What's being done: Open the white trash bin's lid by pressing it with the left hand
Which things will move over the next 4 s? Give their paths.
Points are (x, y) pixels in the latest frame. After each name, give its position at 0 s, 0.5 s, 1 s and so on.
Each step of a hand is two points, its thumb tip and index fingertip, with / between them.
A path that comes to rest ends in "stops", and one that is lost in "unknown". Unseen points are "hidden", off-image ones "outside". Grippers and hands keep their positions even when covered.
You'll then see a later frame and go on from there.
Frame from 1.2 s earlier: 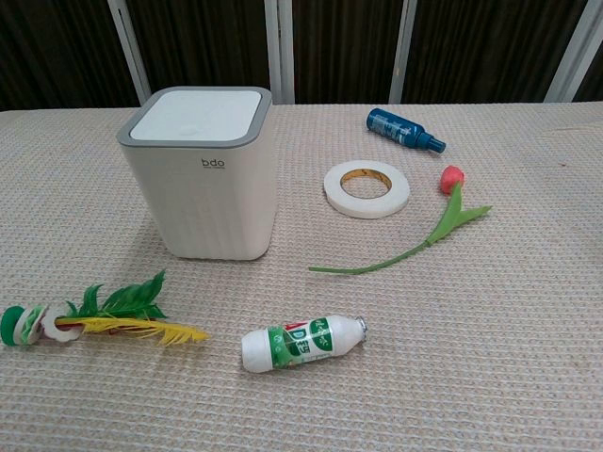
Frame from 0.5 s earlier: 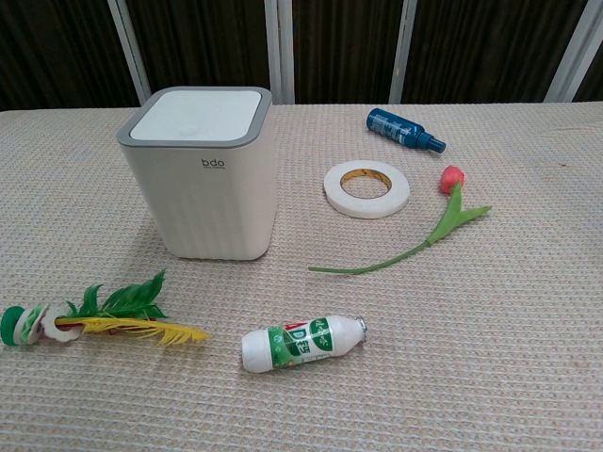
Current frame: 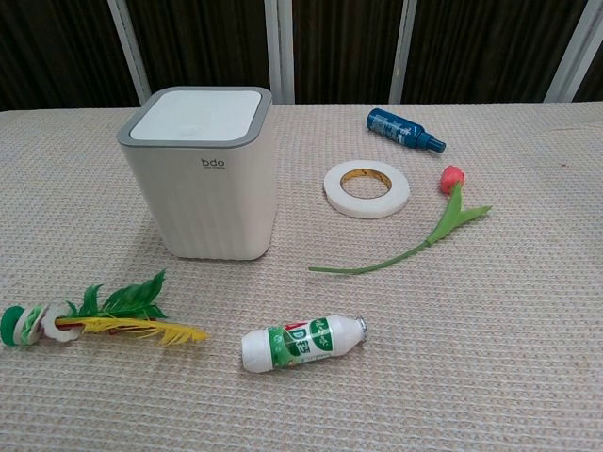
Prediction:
white trash bin lid: (197, 115) (197, 115) (197, 115) (197, 115) (204, 115) (204, 115) (205, 72) (206, 61) (206, 61)
left robot hand: outside outside (41, 121)/(120, 89) (100, 146)/(169, 118) (139, 158)/(202, 131) (141, 162)/(201, 129) outside outside outside

